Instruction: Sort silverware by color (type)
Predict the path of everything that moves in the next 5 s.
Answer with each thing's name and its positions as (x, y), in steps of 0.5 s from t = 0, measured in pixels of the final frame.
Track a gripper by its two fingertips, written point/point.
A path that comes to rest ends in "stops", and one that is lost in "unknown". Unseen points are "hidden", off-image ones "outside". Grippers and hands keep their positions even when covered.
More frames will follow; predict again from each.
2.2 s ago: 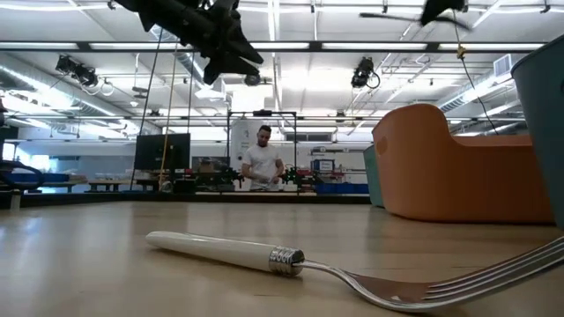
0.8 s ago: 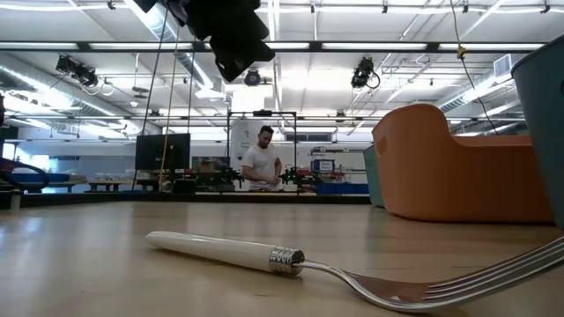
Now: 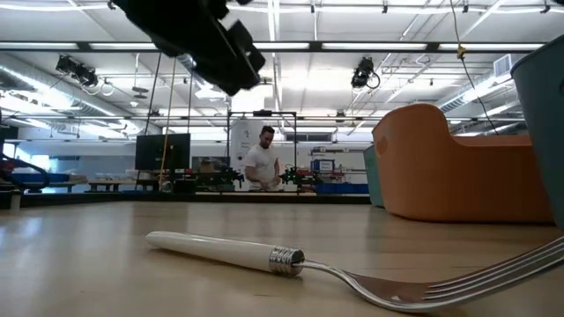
white-handled fork: (357, 268) (357, 268) (357, 267) (308, 253) (272, 235) (319, 217) (319, 217) (319, 217) hidden hidden hidden
robot's left gripper: (254, 80)/(233, 58) (272, 137)/(250, 124) (233, 244)/(196, 255) (207, 307)/(193, 315) (245, 207)/(240, 207) (293, 93)/(293, 92) (299, 174)/(297, 172) (290, 225)/(286, 228) (286, 218)/(285, 218) (336, 57)/(338, 52) (353, 33)/(353, 32)
robot's right gripper: outside outside outside outside outside outside outside outside/(426, 10) outside/(421, 13) outside outside

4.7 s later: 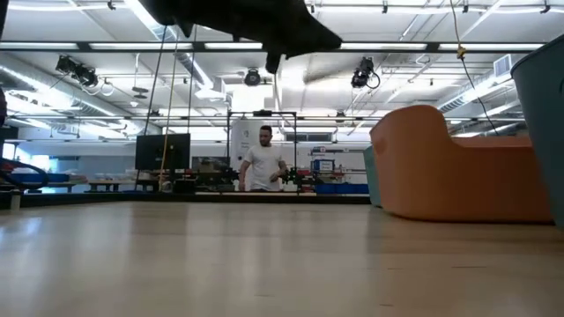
robot's left gripper: (339, 46)/(339, 45) (353, 42)/(353, 42) (310, 47)/(314, 40) (142, 94)/(147, 86) outside outside outside outside outside (267, 52)/(268, 51) (315, 6)/(316, 5)
robot's right gripper: outside outside outside (368, 1)/(369, 6) (367, 4)/(369, 9) (366, 0)/(369, 7) outside outside outside outside outside/(328, 2)

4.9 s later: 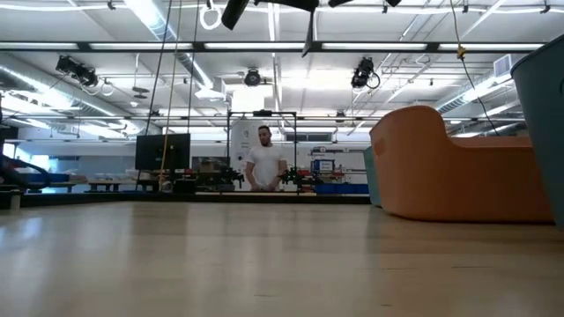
robot's left gripper: (315, 5)/(316, 4) (315, 6)/(316, 5) (315, 8)/(317, 6) (279, 23)/(286, 13) (266, 36)/(274, 27) outside outside (171, 18)/(167, 4) (155, 72)/(152, 62) (153, 83)/(151, 77) (153, 83)/(151, 77)
robot's right gripper: outside/(333, 7) outside outside outside outside outside outside outside (485, 42)/(480, 48) (493, 77)/(493, 78) (510, 71)/(504, 76)

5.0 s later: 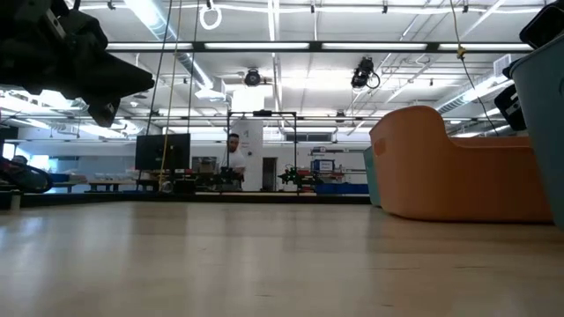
robot's left gripper: (153, 83)/(151, 77) (153, 63)/(151, 57) (158, 60)/(157, 55) (148, 48)/(148, 43) stops
robot's right gripper: (510, 71)/(504, 76) (493, 48)/(489, 54) (438, 78)/(437, 82) (431, 86)/(431, 89) stops

